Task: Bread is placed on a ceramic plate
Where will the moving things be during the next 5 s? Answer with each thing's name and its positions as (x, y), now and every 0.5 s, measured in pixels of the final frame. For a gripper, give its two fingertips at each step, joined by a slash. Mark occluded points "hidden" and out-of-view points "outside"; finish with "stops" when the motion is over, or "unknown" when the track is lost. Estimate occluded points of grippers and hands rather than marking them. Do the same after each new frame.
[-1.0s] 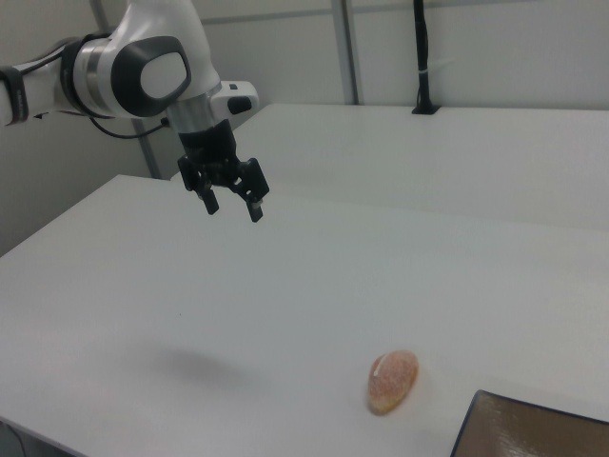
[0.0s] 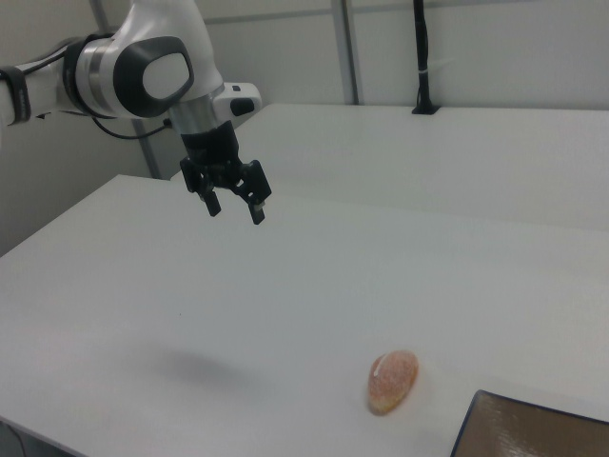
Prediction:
oval bread roll: (392, 381) (392, 381) (392, 381) (392, 381) (392, 381) (393, 379) (398, 374) (433, 393) (478, 422) (491, 435) (506, 442)
gripper: (259, 221)/(219, 214) (313, 237)/(274, 230) (390, 290)/(344, 282) (404, 336)/(356, 326) (416, 361)/(369, 351) (413, 375)/(368, 365) (403, 378)/(386, 375) (411, 339)/(401, 337) (479, 393)/(465, 390) (501, 435)/(480, 428) (524, 441)/(457, 419)

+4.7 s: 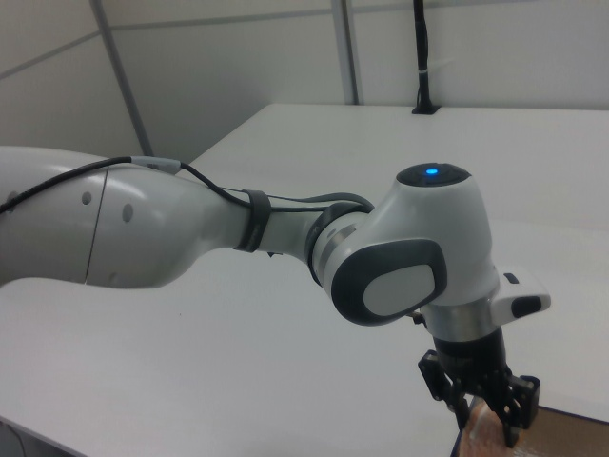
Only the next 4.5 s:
oval bread roll: (489, 437) (516, 445) (543, 452) (556, 454) (564, 455) (571, 455) stops
gripper: (512, 442)/(470, 428) (523, 439)/(457, 417) (506, 392)/(444, 369) (423, 288)/(370, 259) (333, 234)/(293, 209) (260, 212)/(223, 201) (252, 219)/(216, 210) (249, 221)/(213, 208) (245, 222)/(209, 208) (250, 223)/(213, 212)

